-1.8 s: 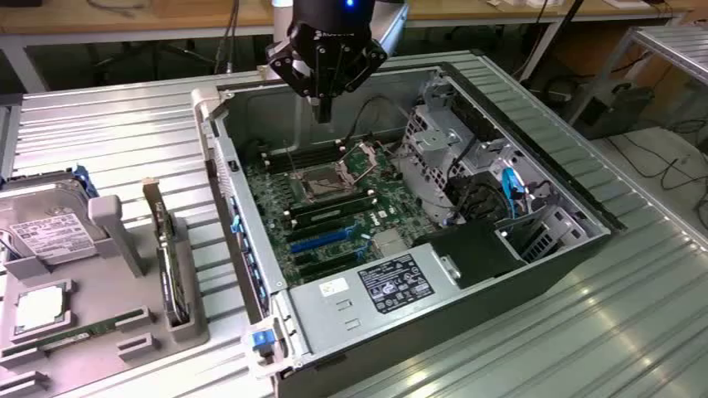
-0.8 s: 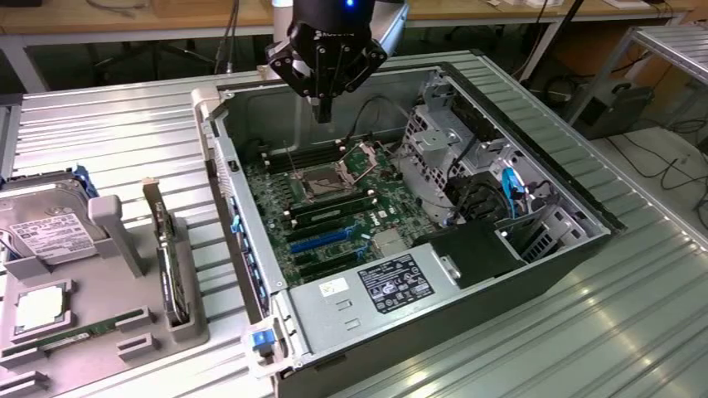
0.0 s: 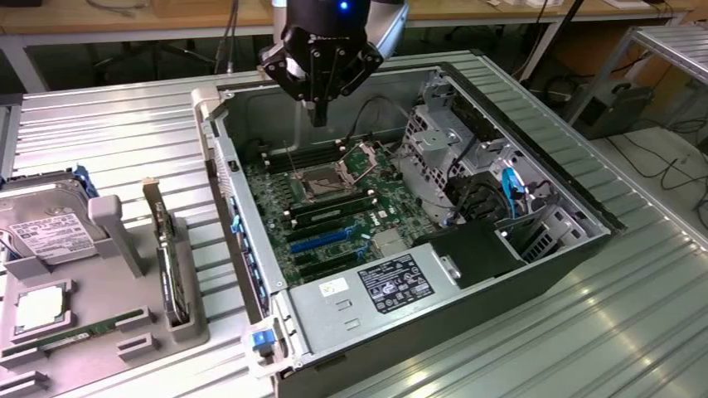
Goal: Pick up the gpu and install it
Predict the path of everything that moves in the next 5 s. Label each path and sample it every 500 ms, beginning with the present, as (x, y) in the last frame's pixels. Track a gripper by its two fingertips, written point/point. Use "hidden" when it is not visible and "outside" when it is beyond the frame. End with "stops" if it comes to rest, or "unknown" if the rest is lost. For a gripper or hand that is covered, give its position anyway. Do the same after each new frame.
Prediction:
gripper: (319, 123)/(318, 123) (308, 132)/(308, 132) (294, 140)/(294, 140) (277, 147)/(277, 147) (256, 155)/(256, 155) (234, 165)/(233, 165) (208, 177)/(208, 177) (177, 191)/(177, 192) (154, 205)/(153, 205) (148, 211)/(148, 211) (148, 211)/(148, 211)

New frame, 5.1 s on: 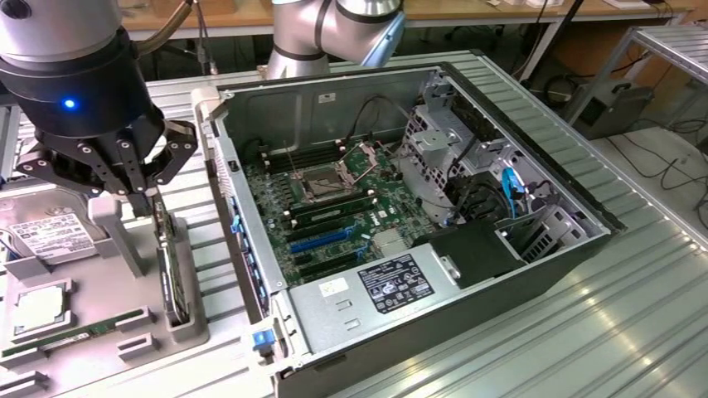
gripper: (148, 211)/(148, 212) (148, 211)/(148, 212) (158, 210)/(137, 213) (166, 208)/(130, 214) (167, 213)/(132, 219) (168, 219)/(133, 226) (170, 227)/(136, 233) (172, 234)/(139, 240) (174, 241)/(142, 247) (176, 246)/(144, 253) (178, 254)/(147, 260)

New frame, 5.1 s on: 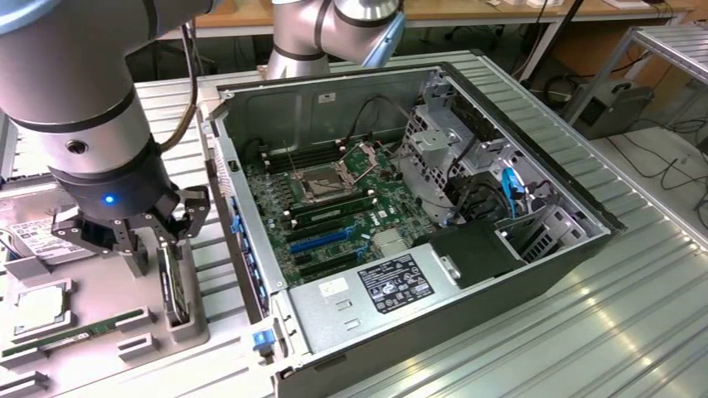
gripper: (178, 255)/(147, 262) (179, 261)/(149, 267) (180, 265)/(151, 272) (181, 266)/(152, 273) (181, 265)/(152, 271) (181, 265)/(153, 271) (175, 267)/(159, 270) stops

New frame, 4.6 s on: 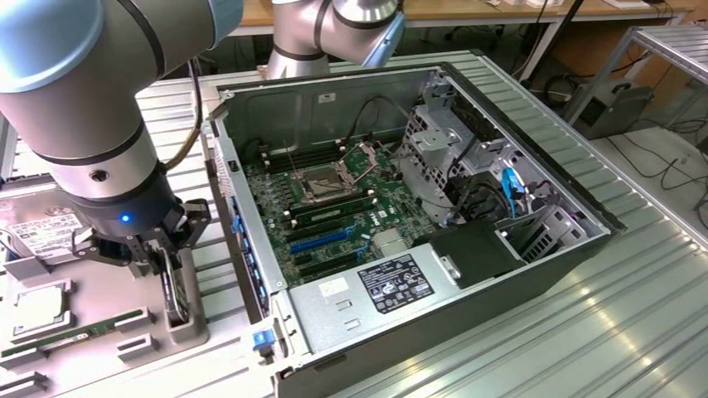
black graphics card: (168, 263) (167, 259) (164, 252) (160, 242) (156, 232) (152, 222) (162, 208) (176, 192) (189, 176) (202, 161) (225, 150)
gripper: (174, 266)/(159, 270) (173, 264)/(158, 268) (170, 257)/(155, 261) (165, 244)/(149, 249) (161, 232)/(145, 236) (161, 218)/(143, 223) (161, 205)/(143, 209) (164, 190)/(145, 194) (173, 170)/(154, 175) (188, 151)/(168, 155) (225, 134)/(206, 137)

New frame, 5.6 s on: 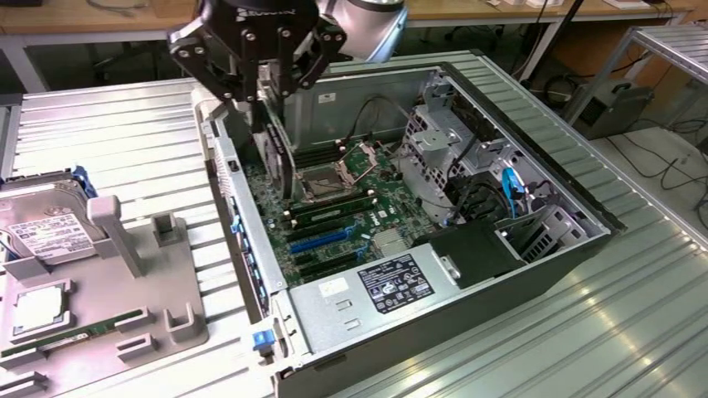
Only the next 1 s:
black graphics card: (275, 146) (300, 149) (314, 150)
gripper: (268, 127)/(251, 130) (296, 129)/(280, 132) (321, 133)/(306, 136)

